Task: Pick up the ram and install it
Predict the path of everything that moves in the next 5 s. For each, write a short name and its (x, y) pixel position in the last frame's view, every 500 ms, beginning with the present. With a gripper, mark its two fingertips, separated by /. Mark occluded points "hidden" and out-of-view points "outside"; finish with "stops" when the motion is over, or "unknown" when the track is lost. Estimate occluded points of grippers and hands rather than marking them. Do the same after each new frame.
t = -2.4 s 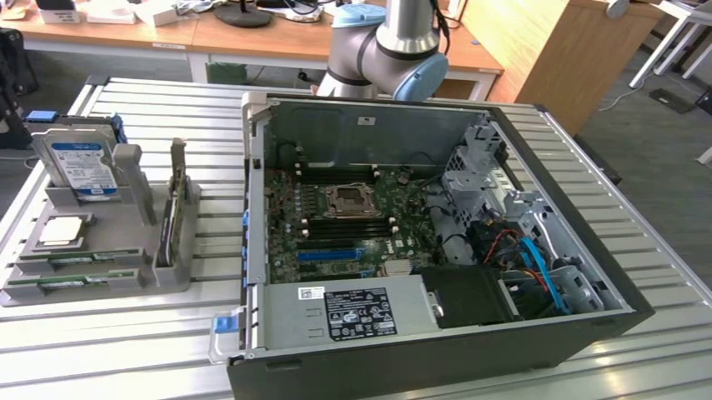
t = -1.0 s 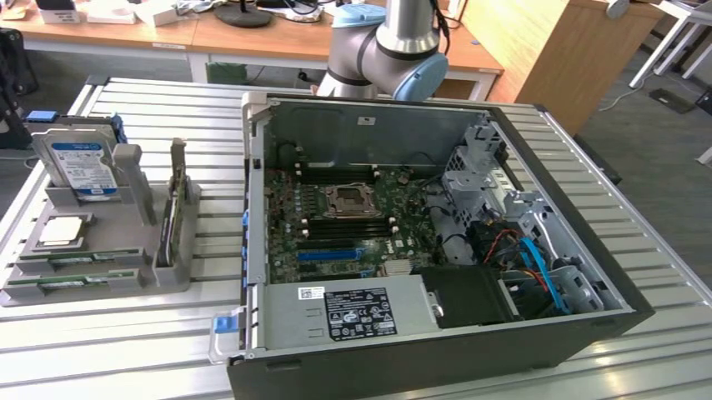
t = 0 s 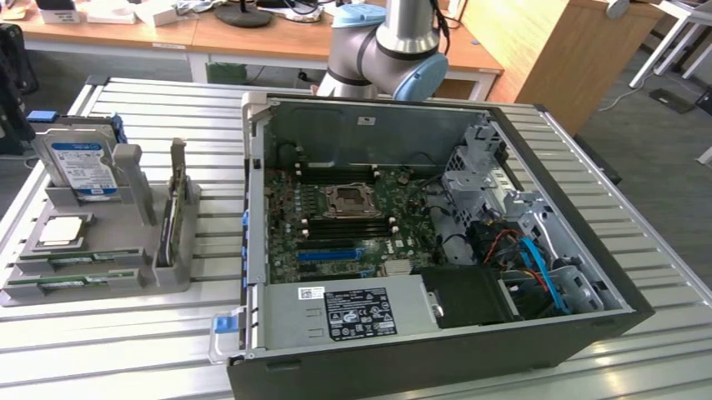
black robot gripper: (9, 153)/(28, 139) (10, 156)/(29, 141) (11, 158)/(30, 144) (13, 160)/(31, 146) (14, 163)/(32, 148) (15, 165)/(33, 151) (16, 167)/(34, 153) (18, 170)/(35, 155) (18, 172)/(36, 157) stops

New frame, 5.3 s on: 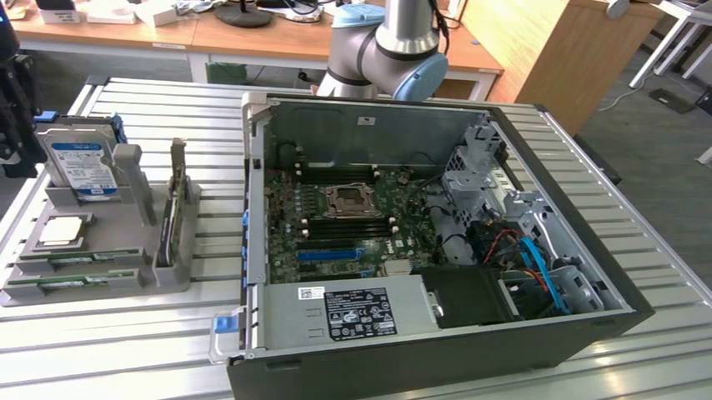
black robot gripper: (21, 177)/(38, 162) (21, 178)/(39, 163) (22, 180)/(40, 165) (23, 182)/(40, 167) (24, 184)/(41, 170) (25, 187)/(41, 172) (25, 189)/(42, 174) (27, 192)/(44, 177) (30, 198)/(46, 183) (32, 204)/(48, 190) (33, 209)/(49, 195)

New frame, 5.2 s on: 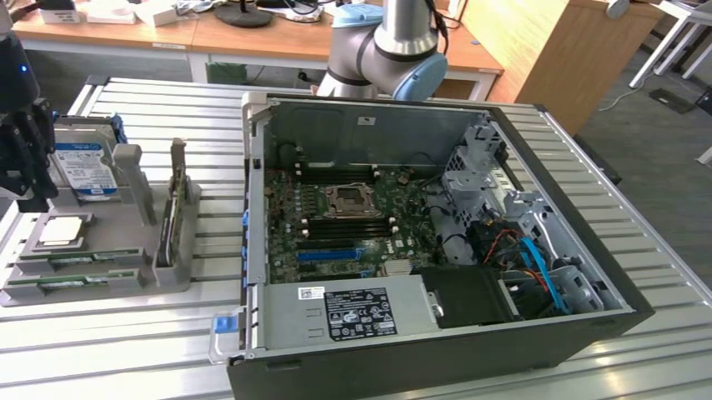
black robot gripper: (33, 211)/(49, 197) (36, 216)/(51, 201) (37, 218)/(53, 203) (39, 221)/(54, 206) (40, 223)/(55, 209) (41, 226)/(56, 211) (43, 229)/(57, 213) (44, 231)/(59, 216) (46, 234)/(61, 219) stops

